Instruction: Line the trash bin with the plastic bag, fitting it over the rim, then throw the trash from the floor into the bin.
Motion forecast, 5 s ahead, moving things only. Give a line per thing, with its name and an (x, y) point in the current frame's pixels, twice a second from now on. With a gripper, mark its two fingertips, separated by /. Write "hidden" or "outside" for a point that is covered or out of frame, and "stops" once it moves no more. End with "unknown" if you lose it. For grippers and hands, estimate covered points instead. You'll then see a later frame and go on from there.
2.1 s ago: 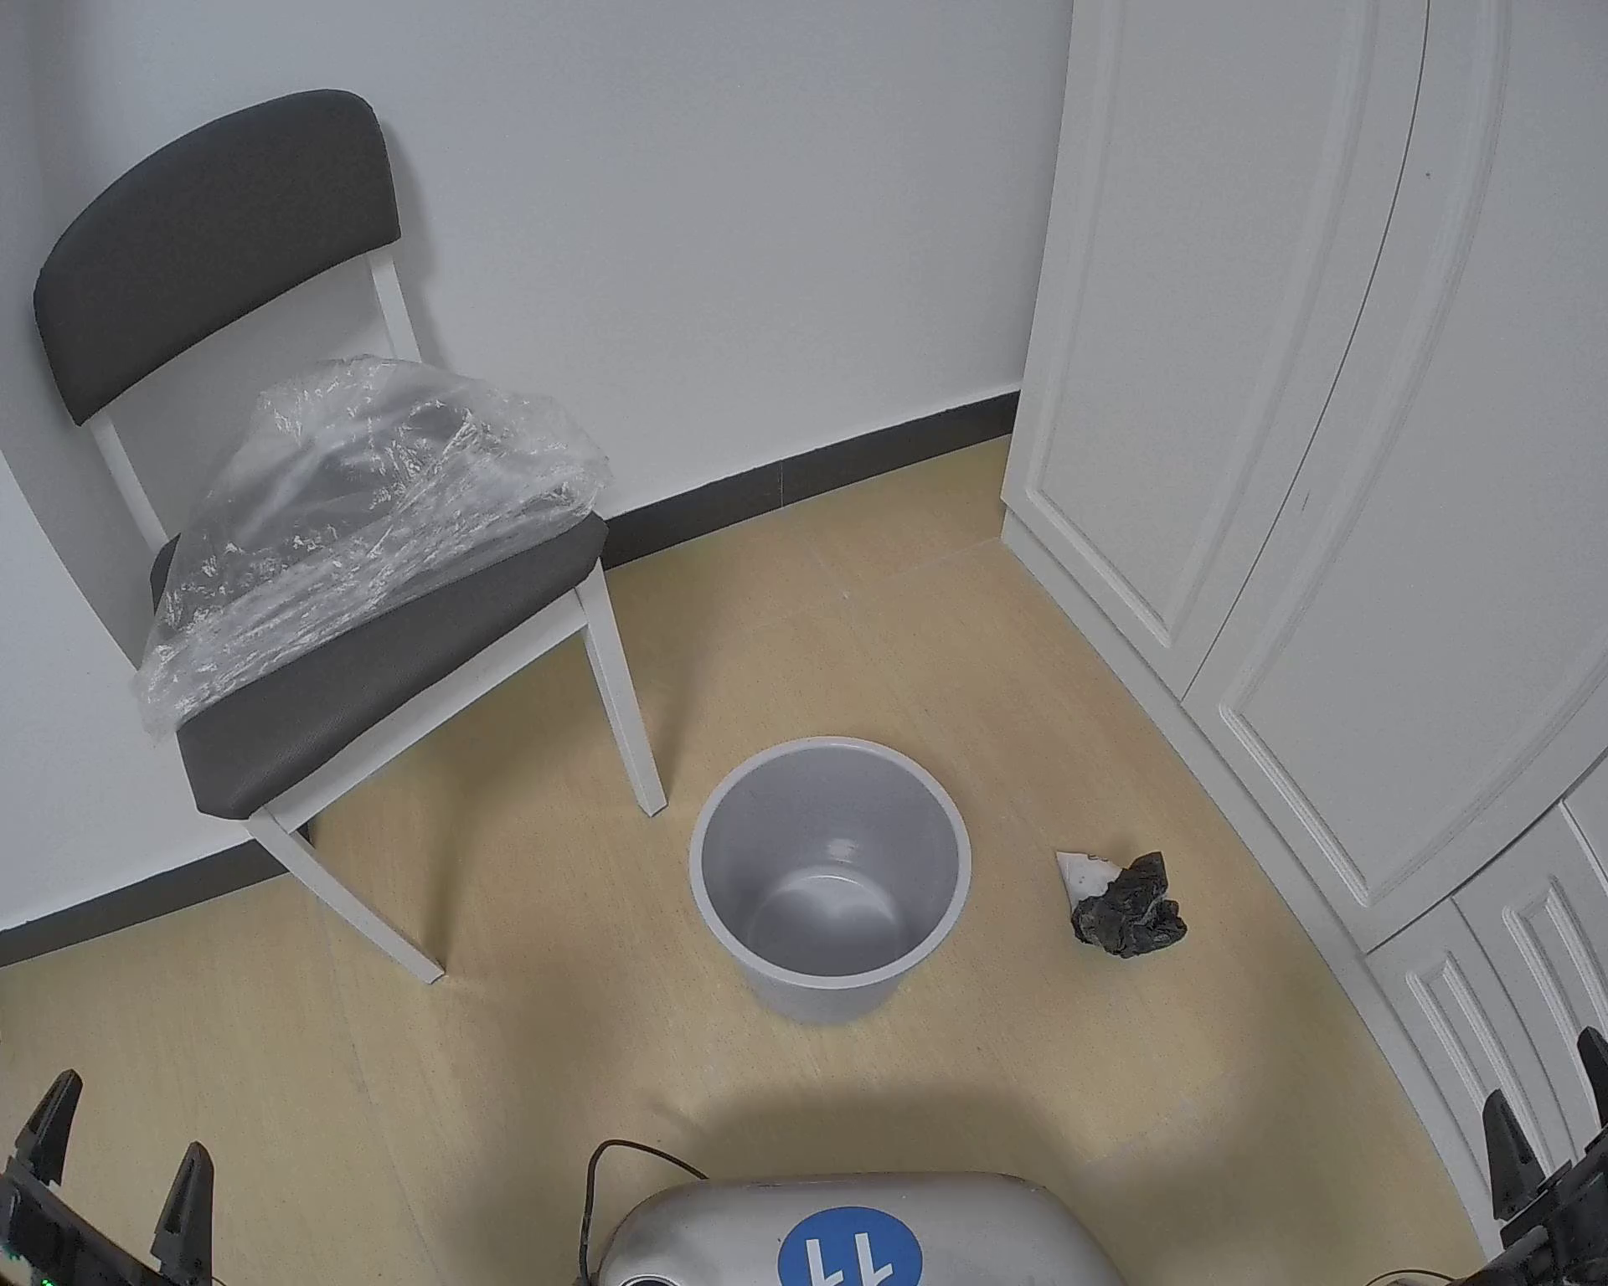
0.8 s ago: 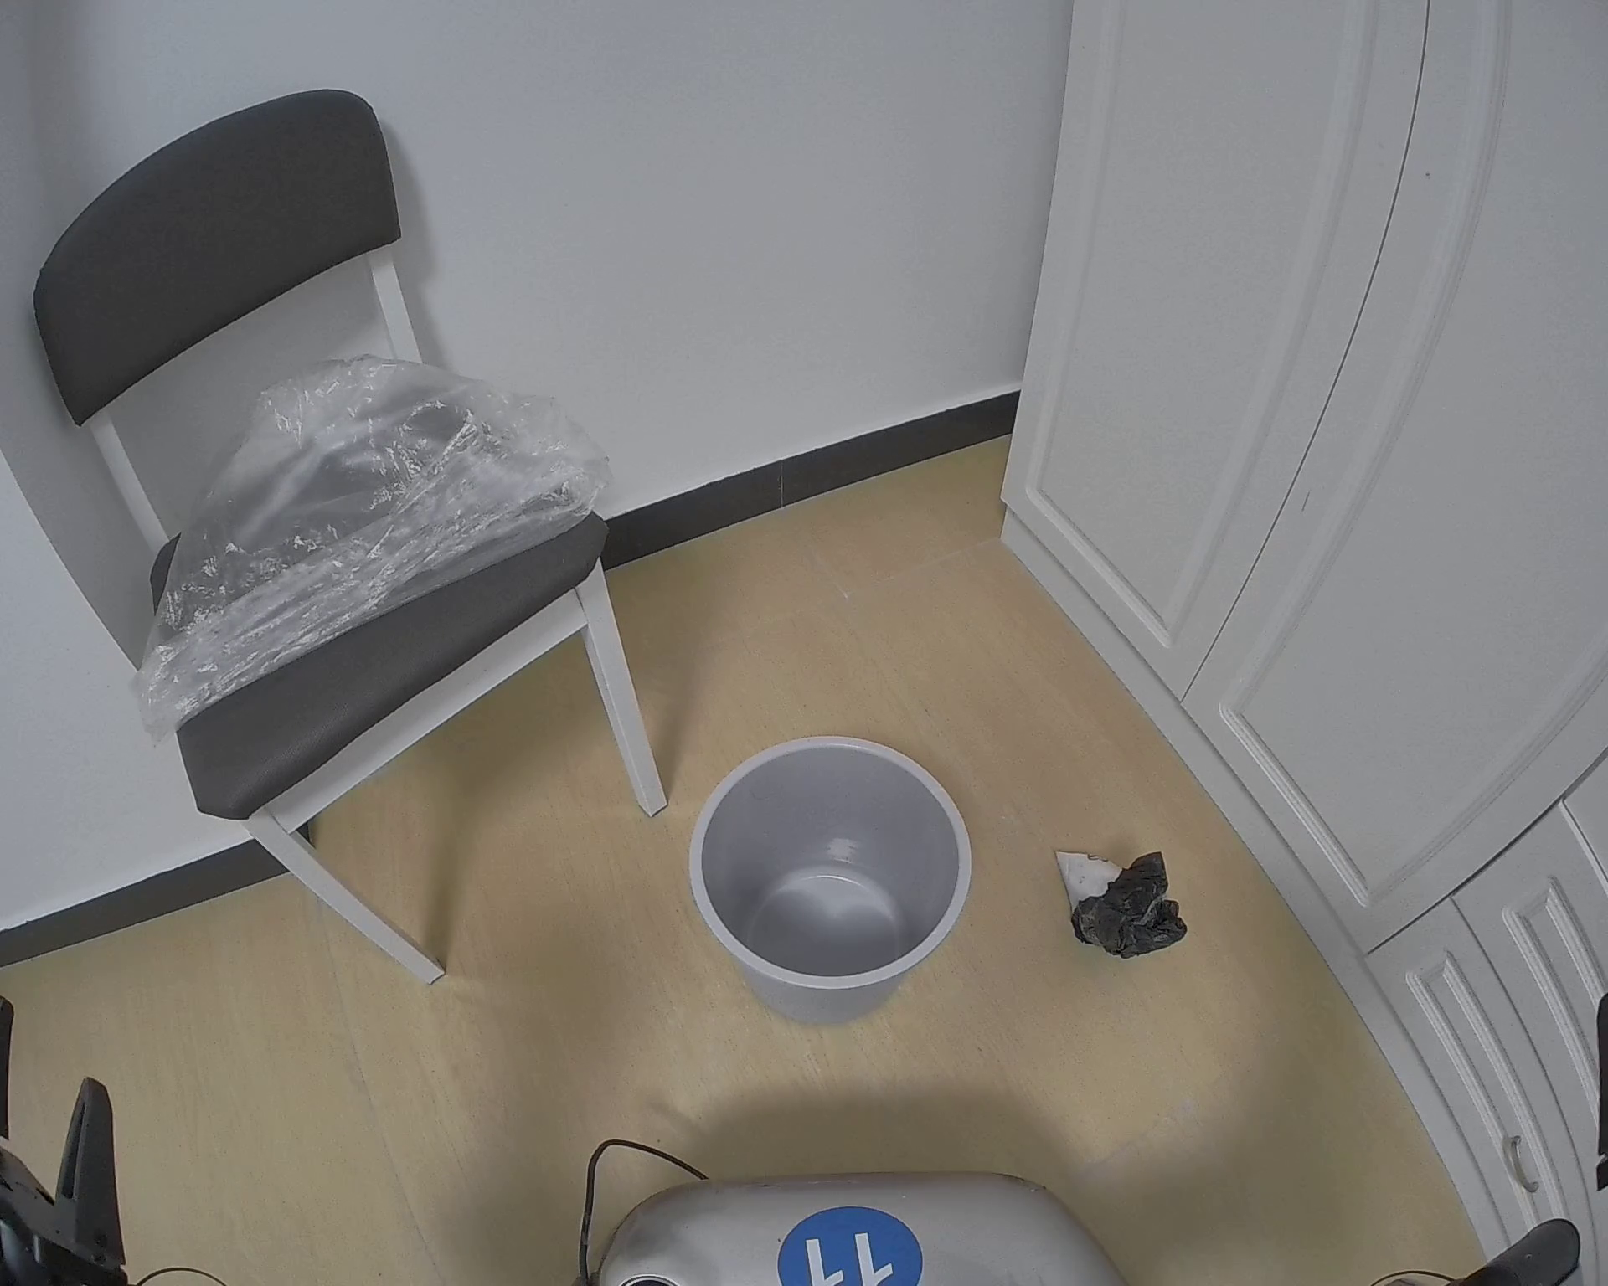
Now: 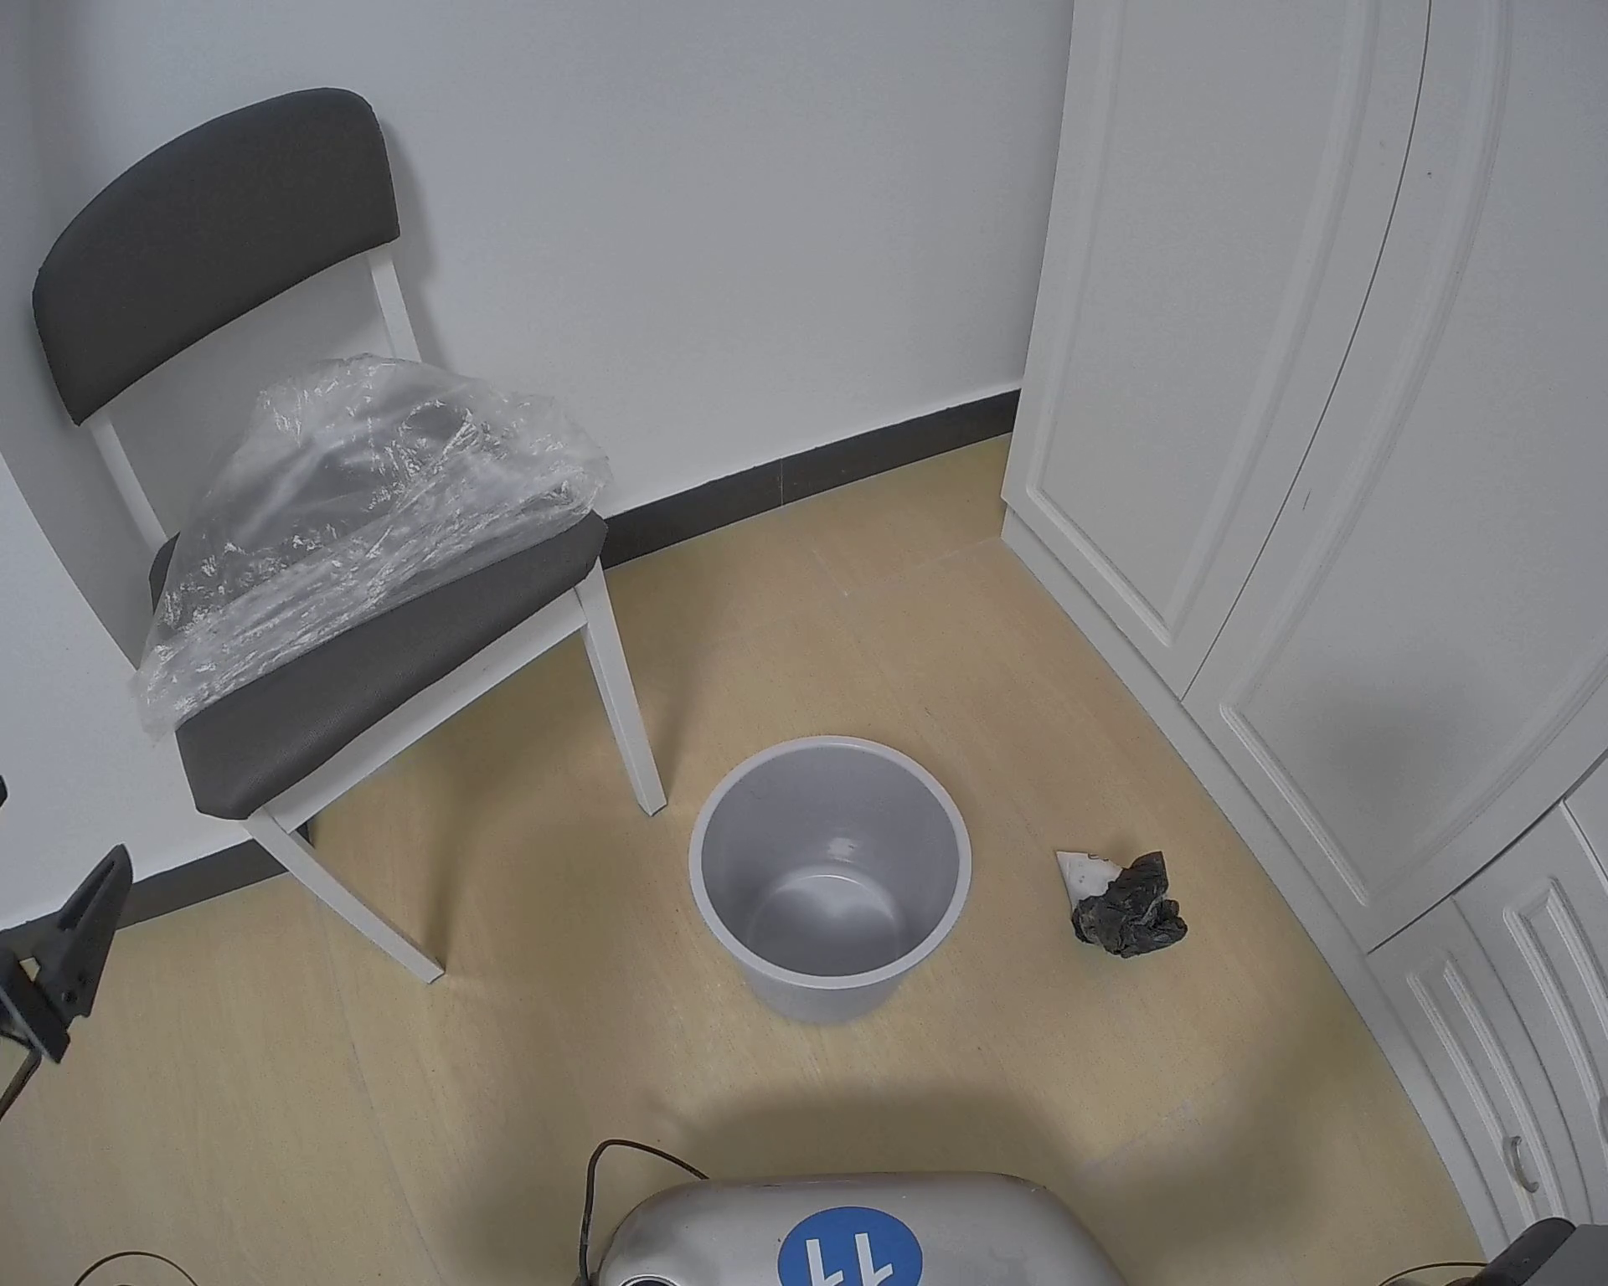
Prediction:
robot's left gripper: (1, 785)/(118, 850) (51, 736)/(170, 800) (65, 718)/(172, 781) (85, 720)/(184, 777) (86, 670)/(182, 716) (55, 610)/(152, 617) (63, 640)/(158, 634) (94, 674)/(187, 671) (84, 635)/(177, 629) (83, 607)/(178, 599) (122, 606)/(173, 603)
robot's right gripper: outside (1519, 520)/(1579, 598) (1520, 515)/(1577, 592) (1542, 502)/(1593, 581) (1574, 483)/outside (1600, 463)/outside outside stops

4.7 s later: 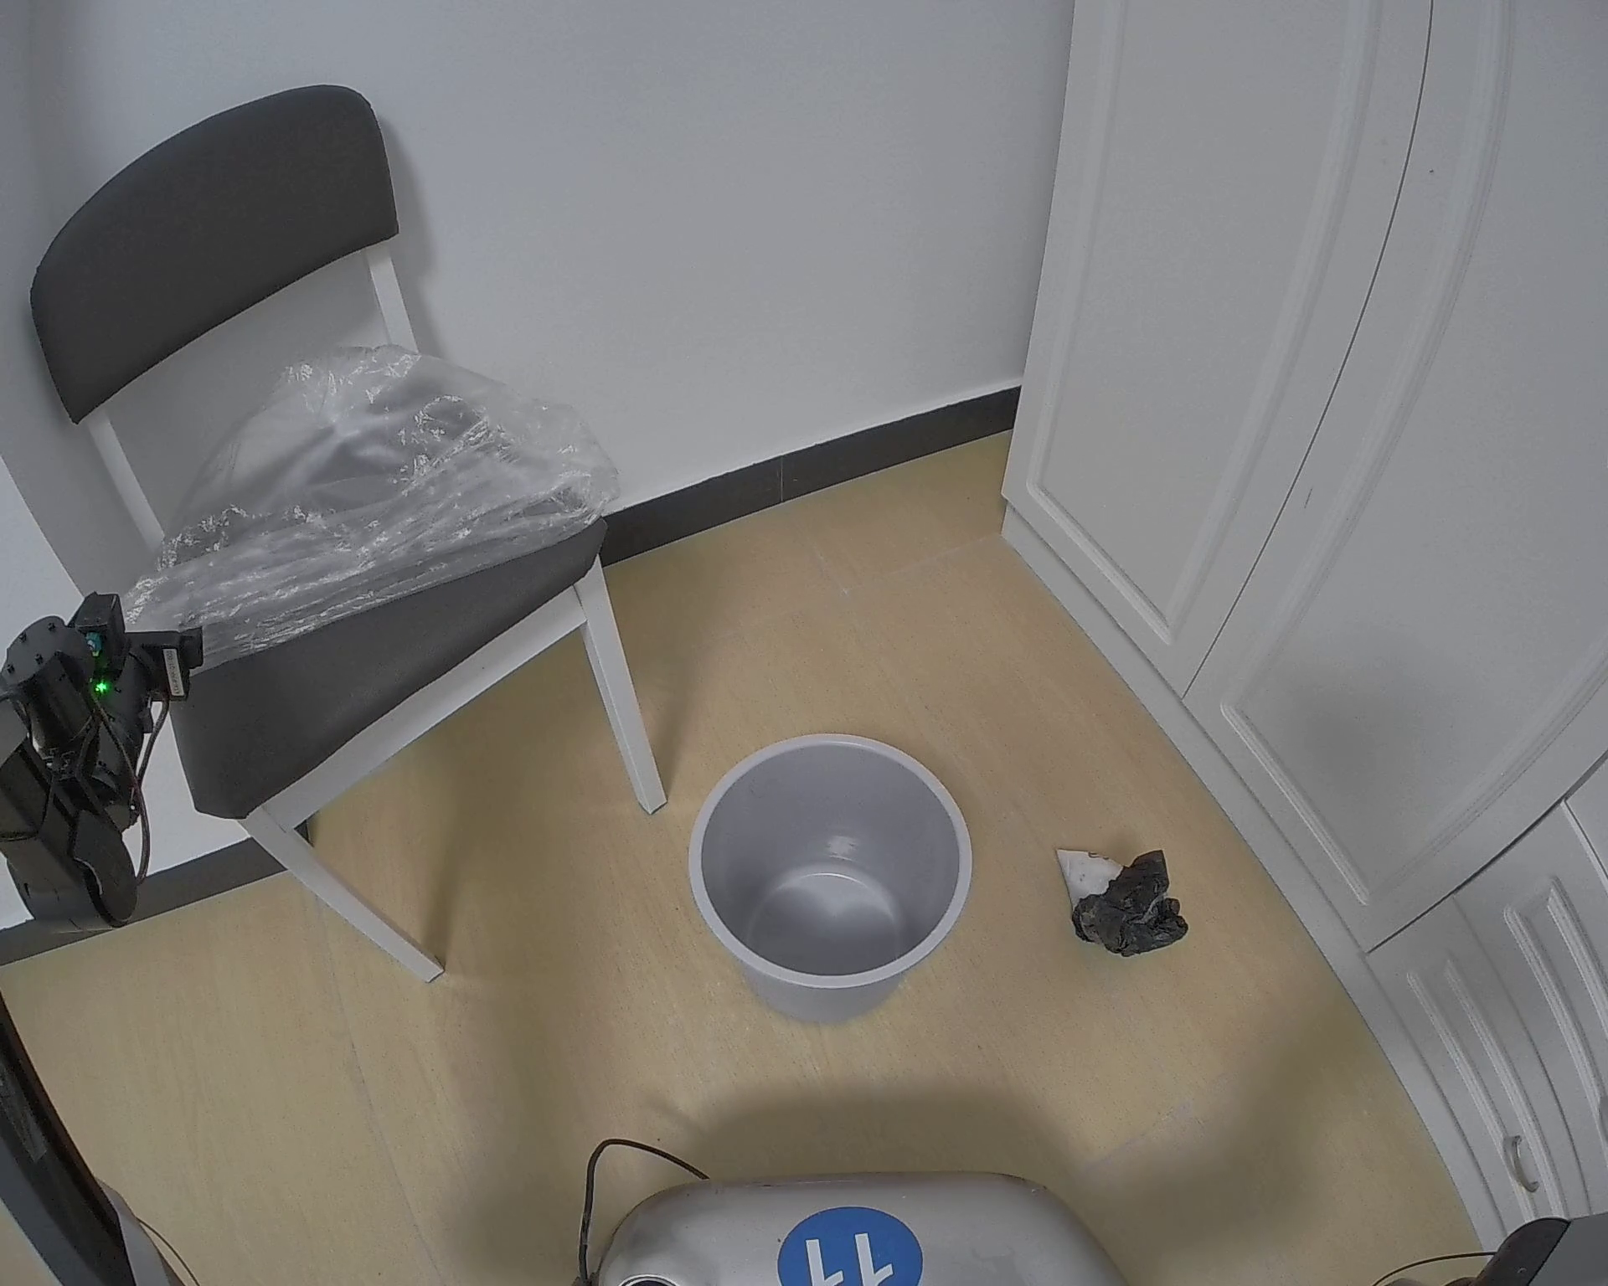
clear plastic bag: (372, 495) (369, 502) (387, 515) (402, 525) (422, 598) (426, 679) (479, 682) (490, 654) (489, 663) (494, 669) (527, 622)
robot's left gripper: (94, 604)/(189, 599) (147, 614)/(152, 613) (184, 617)/(190, 616) (212, 573)/(218, 572) (218, 473)/(225, 470) (292, 409)/(301, 405) (318, 405)/(328, 400) (305, 393)/(314, 389) (329, 388)/(339, 384) (348, 397)/(358, 392) (351, 401)/(361, 397)
robot's right gripper: outside outside (1569, 480)/(1600, 565) (1542, 495)/(1584, 576) (1466, 555)/(1530, 619) (1325, 644)/(1410, 680) (1087, 839)/(1212, 810) (857, 1001)/(1018, 933) (759, 1107)/(909, 1038) (623, 1059)/(771, 1010) (711, 927)/(854, 905)

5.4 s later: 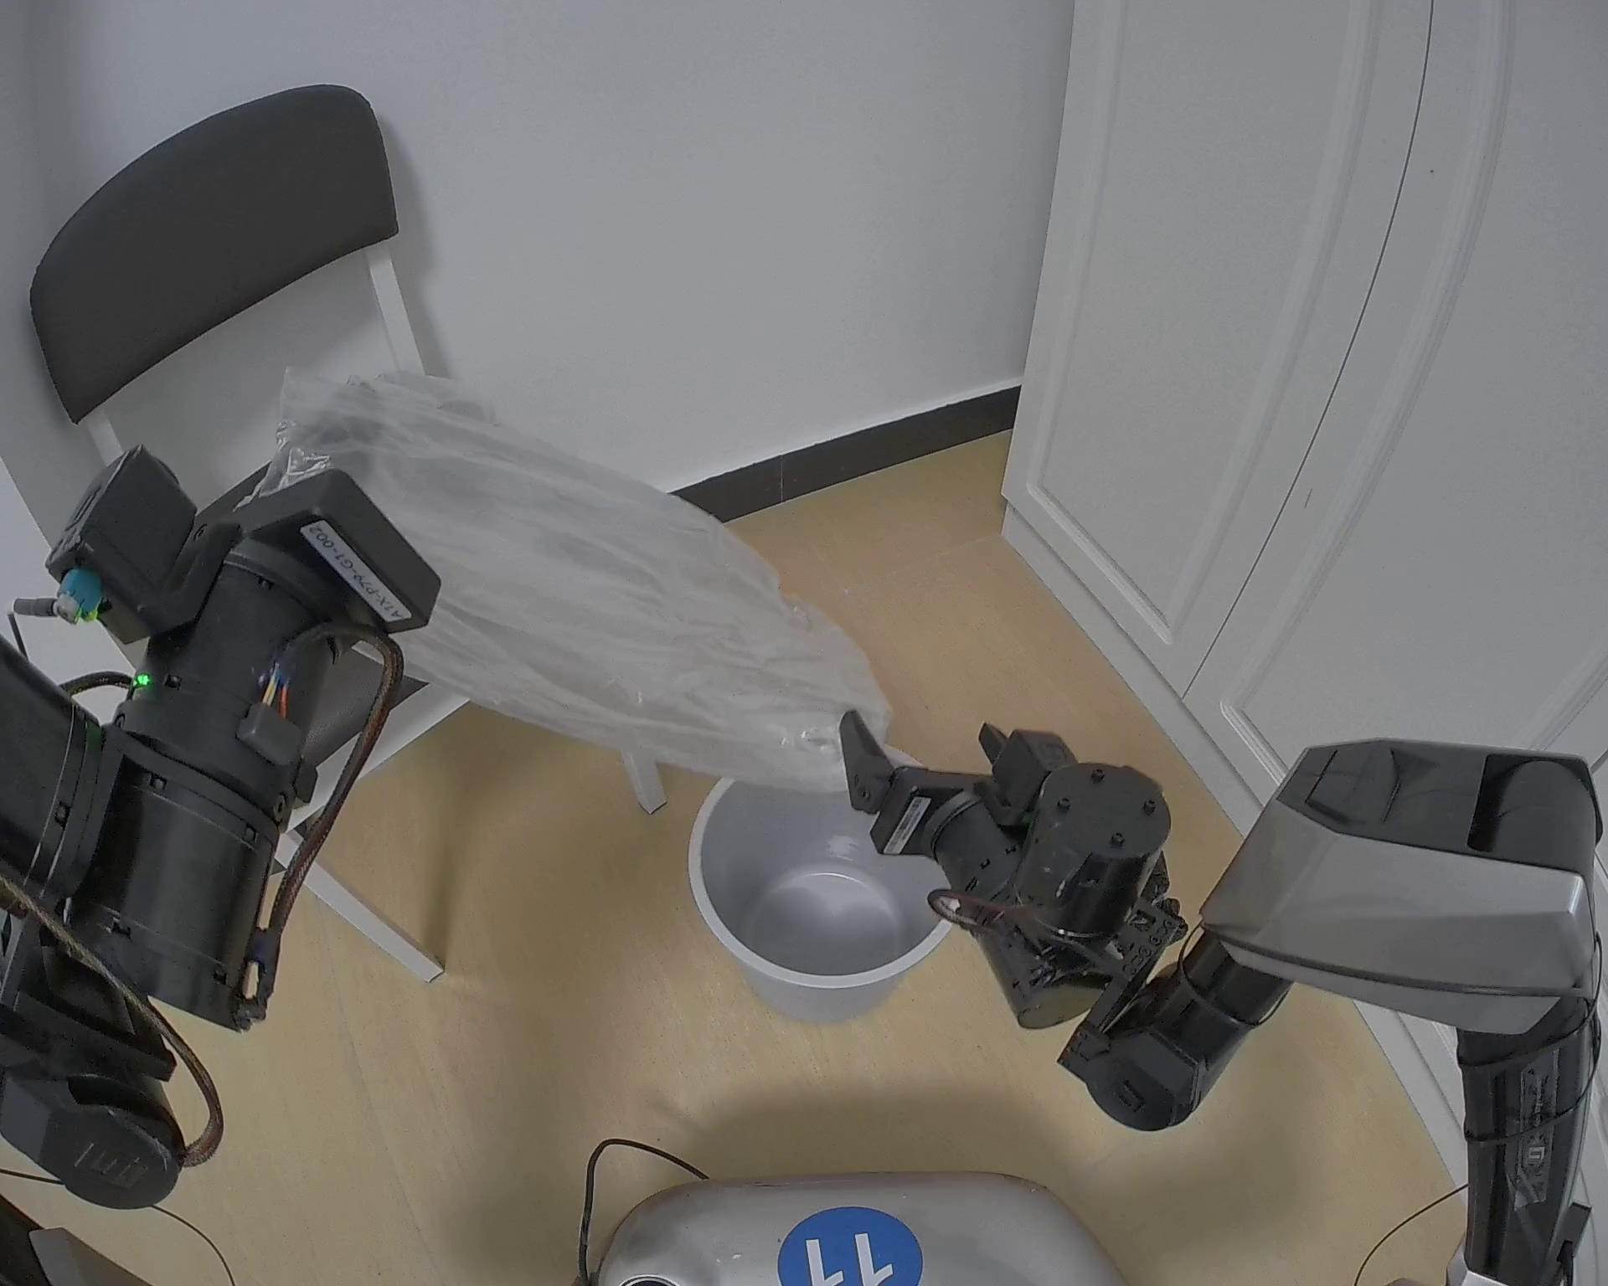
clear plastic bag: (553, 585) (554, 598) (556, 610) (558, 623) (554, 625) (611, 665) (683, 714) (764, 779) (879, 907) (900, 954) (891, 963)
robot's left gripper: (358, 406)/(368, 401) (373, 413)/(383, 408) (382, 416)/(392, 412) (379, 409)/(389, 404) (373, 401)/(383, 396) (375, 408)/(385, 403) (390, 462)/(400, 459) (491, 694)/(502, 695) (548, 857)/(557, 860) (591, 896)/(601, 899) (665, 885)/(675, 888)
robot's right gripper: (851, 719)/(980, 732) (769, 776)/(903, 786) (781, 779)/(902, 797) (778, 814)/(897, 828) (785, 827)/(902, 840) (835, 826)/(858, 829) (911, 756)/(917, 757) (1095, 795)/(1102, 796) (1199, 831)/(1205, 832) (1186, 867)/(1192, 867) (1095, 891)/(1102, 889)

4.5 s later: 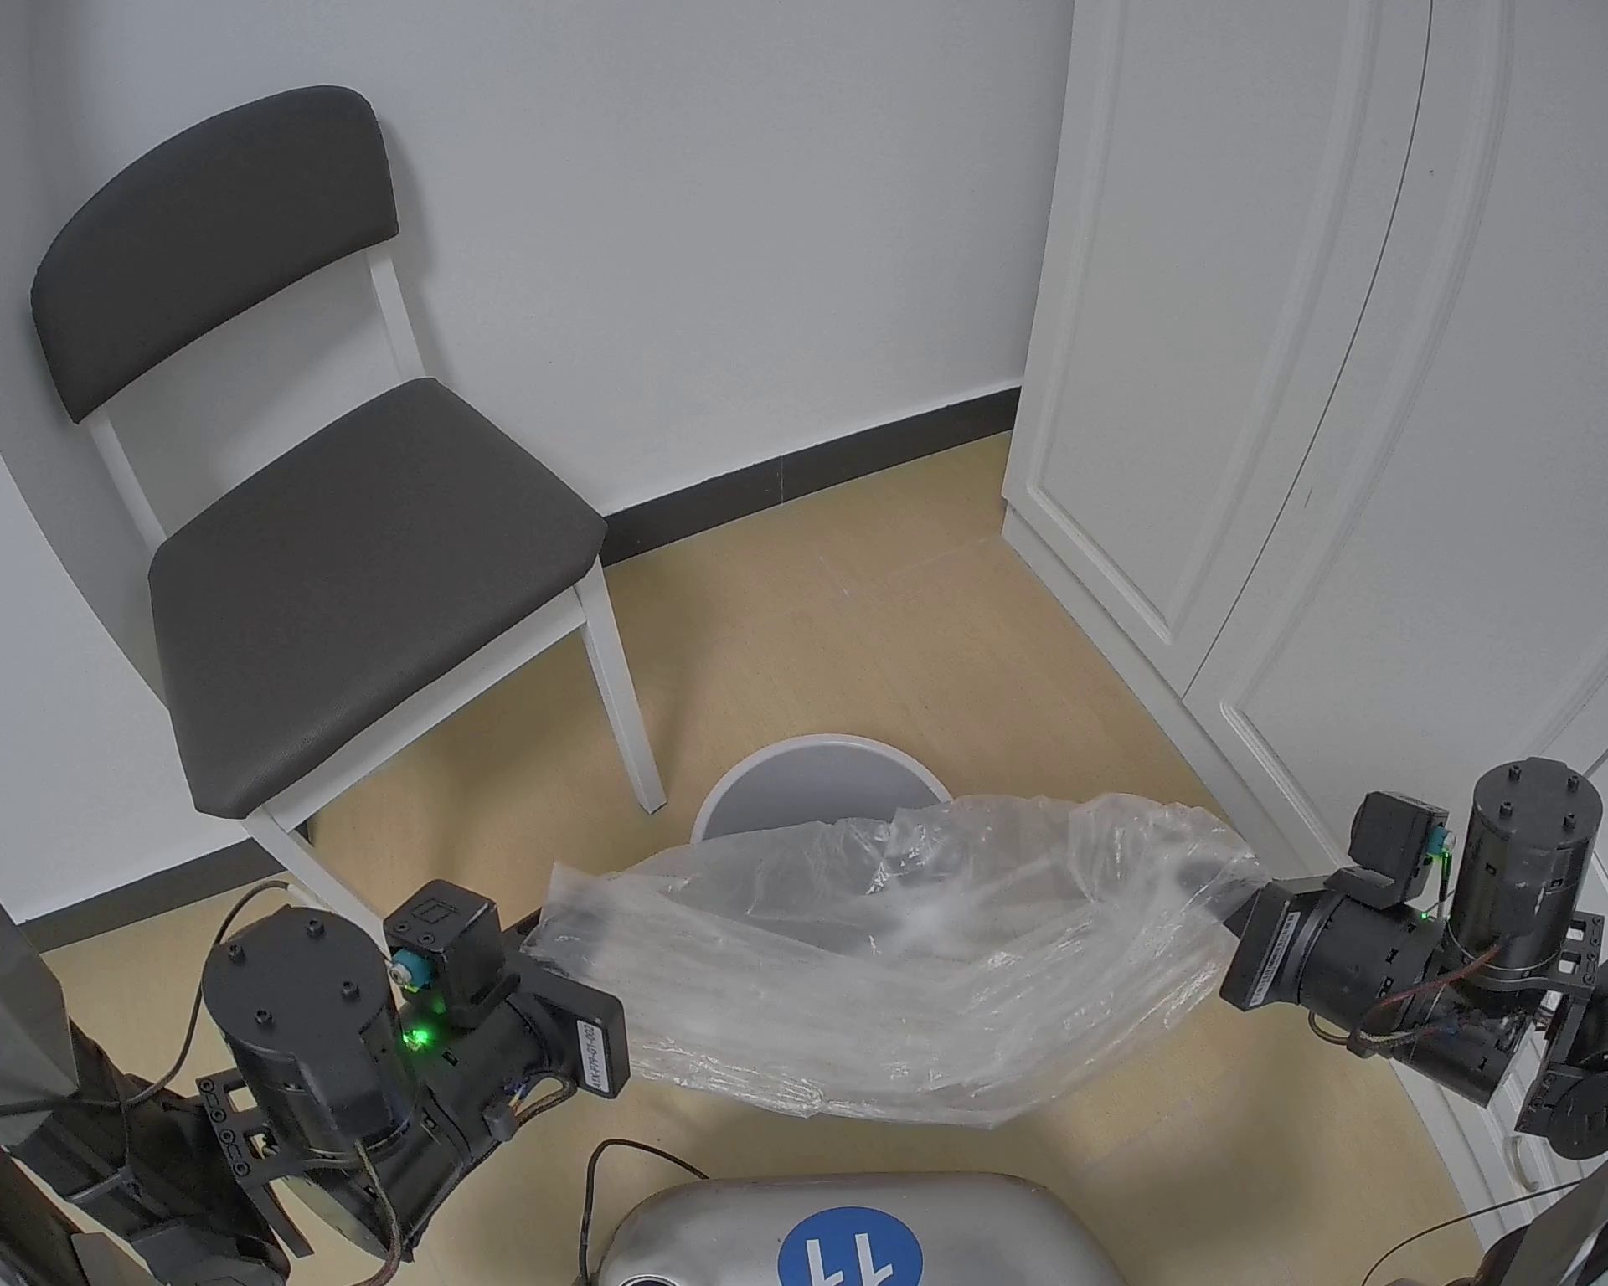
clear plastic bag: (900, 954) (891, 963) (920, 950) (924, 919) (921, 884) (917, 849) (876, 858) (861, 877) stops
robot's left gripper: (591, 896)/(601, 899) (665, 885)/(675, 888) (731, 845)/(742, 849) (794, 765)/(805, 769) (875, 768)/(886, 772) (880, 700)/(890, 703) (863, 713)/(871, 714) (831, 729)/(839, 729) (805, 728)/(811, 727) (765, 741)/(771, 741) (722, 783)/(729, 783)
robot's right gripper: (1186, 867)/(1192, 867) (1095, 891)/(1102, 889) (1106, 894)/(1112, 892) (1101, 852)/(1107, 850) (1051, 853)/(1057, 850) (1022, 798)/(1028, 798) (951, 780)/(956, 782) (939, 845)/(944, 848) (950, 819)/(955, 822) (940, 810)/(944, 813) (996, 802)/(1000, 805)

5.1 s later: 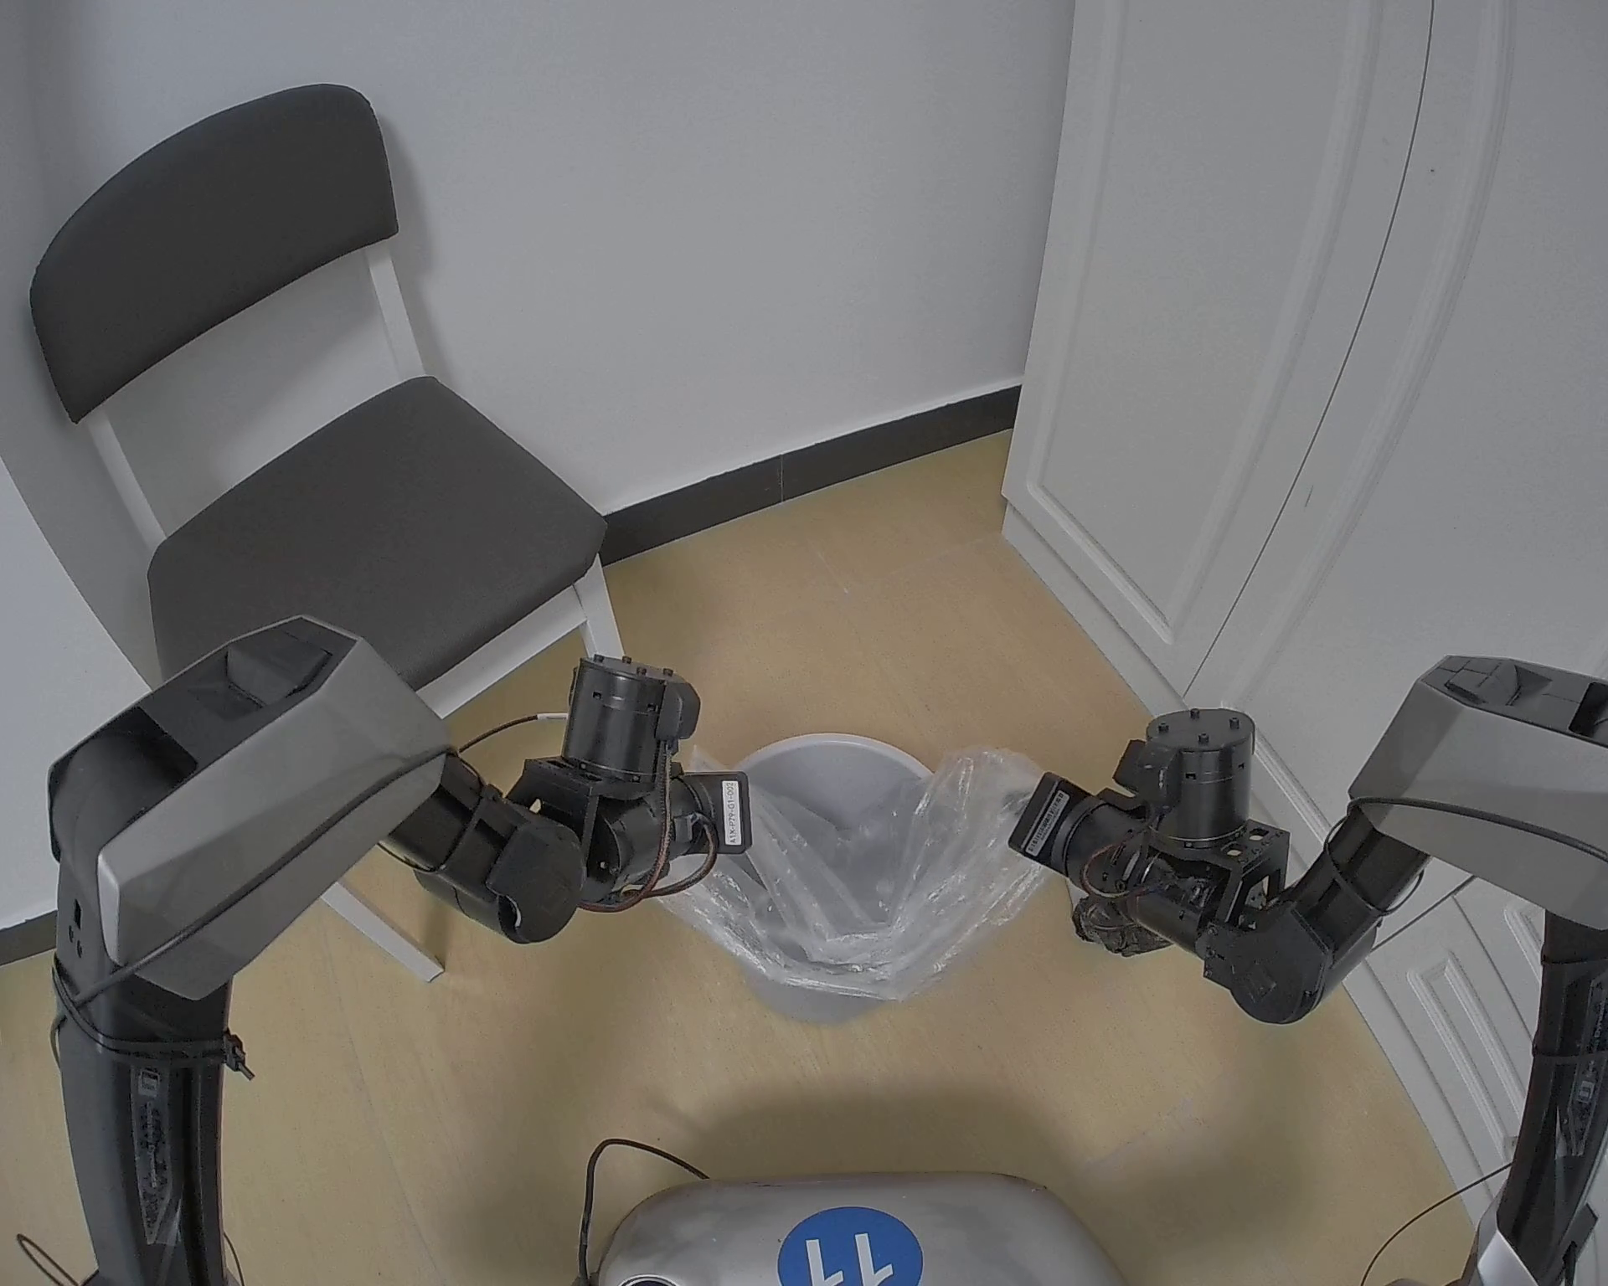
clear plastic bag: (857, 879) (857, 874) (869, 859) (876, 894) (878, 919) (874, 932) (855, 910) (839, 893) stops
robot's left gripper: (708, 793)/(715, 793) (671, 783)/(678, 783) (652, 777)/(658, 777) (656, 797)/(663, 797) (660, 887)/(667, 889) (667, 882)/(673, 884) (626, 784)/(632, 785) (628, 804)/(634, 805) (624, 819)/(630, 820) stops
robot's right gripper: (1010, 800)/(1014, 802) (1068, 821)/(1074, 822) (1130, 864)/(1135, 863) (1132, 898)/(1137, 897) (1137, 952)/(1143, 949) (1114, 951)/(1119, 949) (1032, 910)/(1038, 909) (1043, 914)/(1049, 913) (1054, 942)/(1059, 941) (1061, 942)/(1067, 941) (1068, 954)/(1074, 953)

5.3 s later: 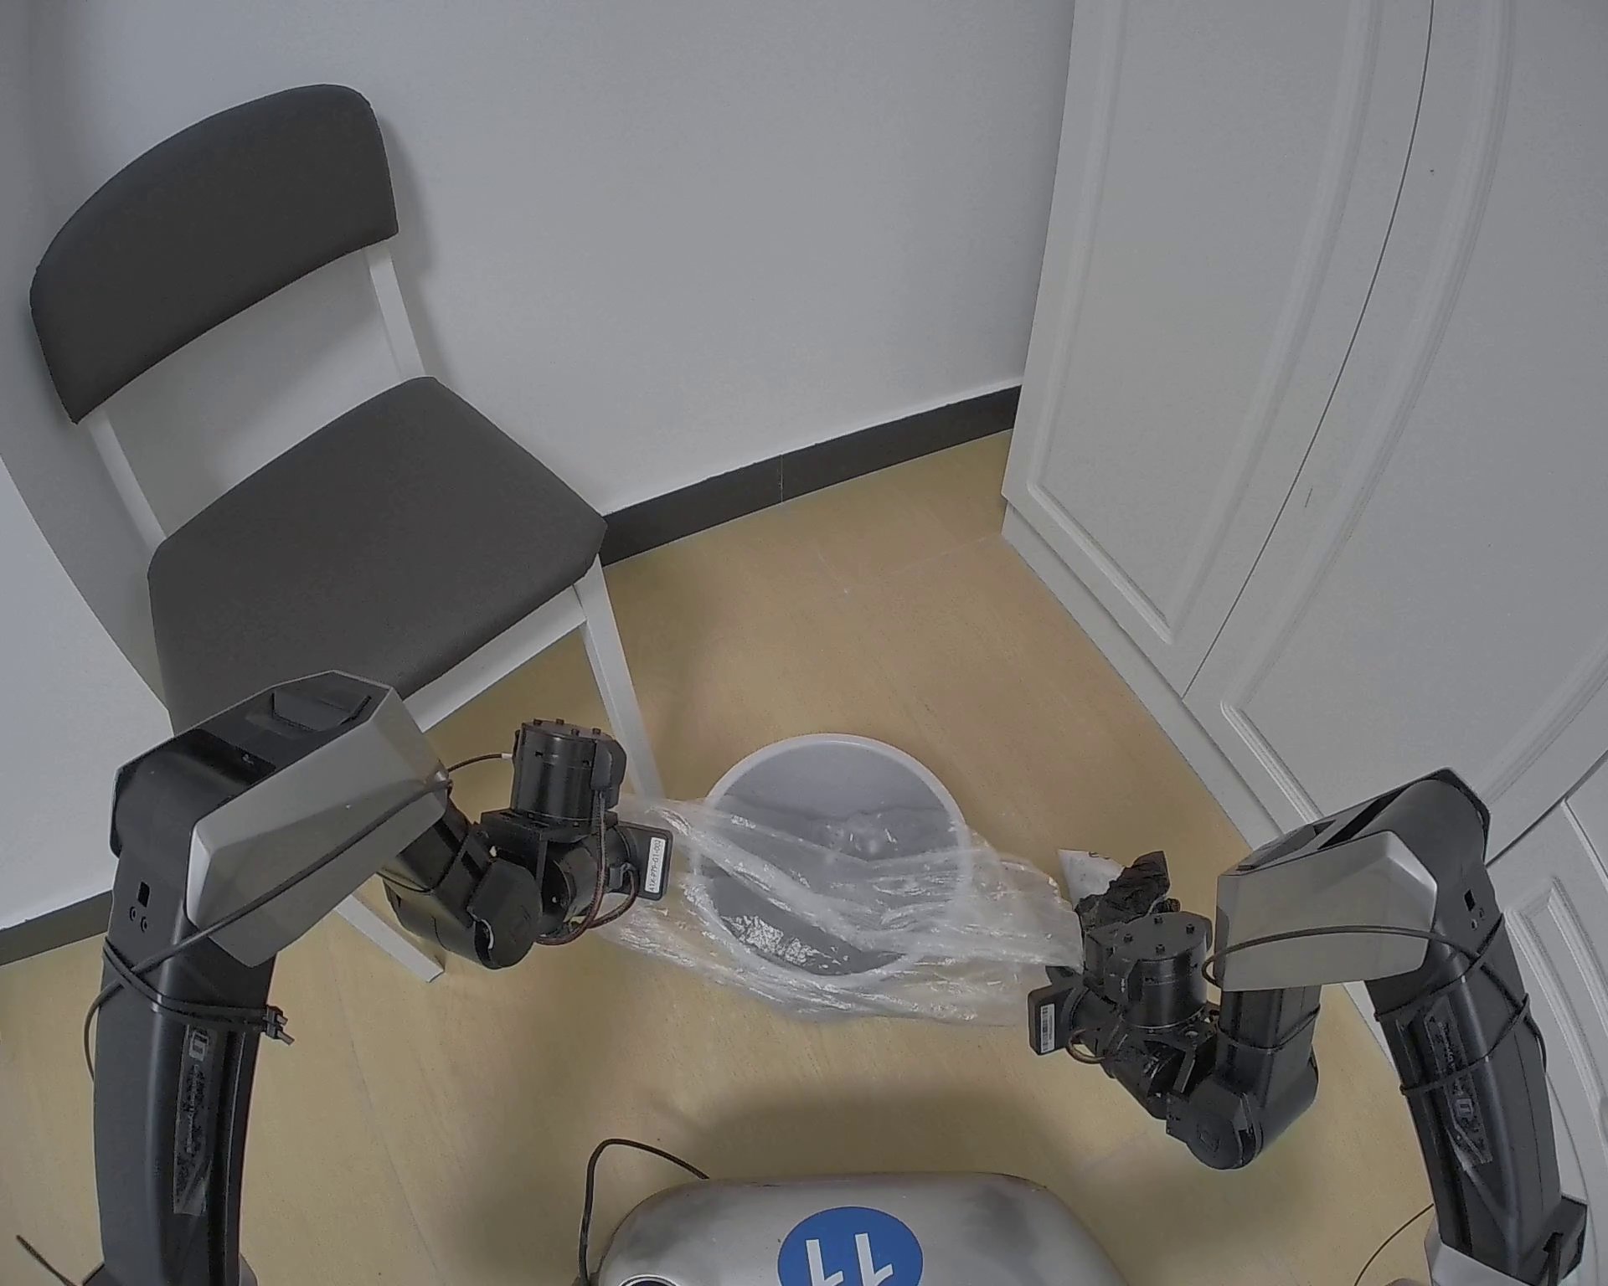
robot's left gripper: (628, 832)/(634, 833) (632, 831)/(638, 832) (631, 829)/(637, 830) (592, 838)/(687, 858) (577, 884)/(683, 913) (523, 878)/(636, 898) (477, 859)/(596, 877) (464, 877)/(587, 900) (406, 853)/(531, 874) (385, 829)/(510, 848) (379, 820)/(505, 837)
robot's right gripper: (1053, 961)/(1058, 959) (996, 1002)/(1090, 965) (1023, 1064)/(1095, 1021) (1030, 1040)/(1108, 993) (1029, 977)/(1128, 931) (946, 933)/(1048, 860) (911, 961)/(992, 862) (857, 878)/(939, 766) (811, 935)/(886, 821) (819, 977)/(889, 868) (868, 883)/(872, 877)

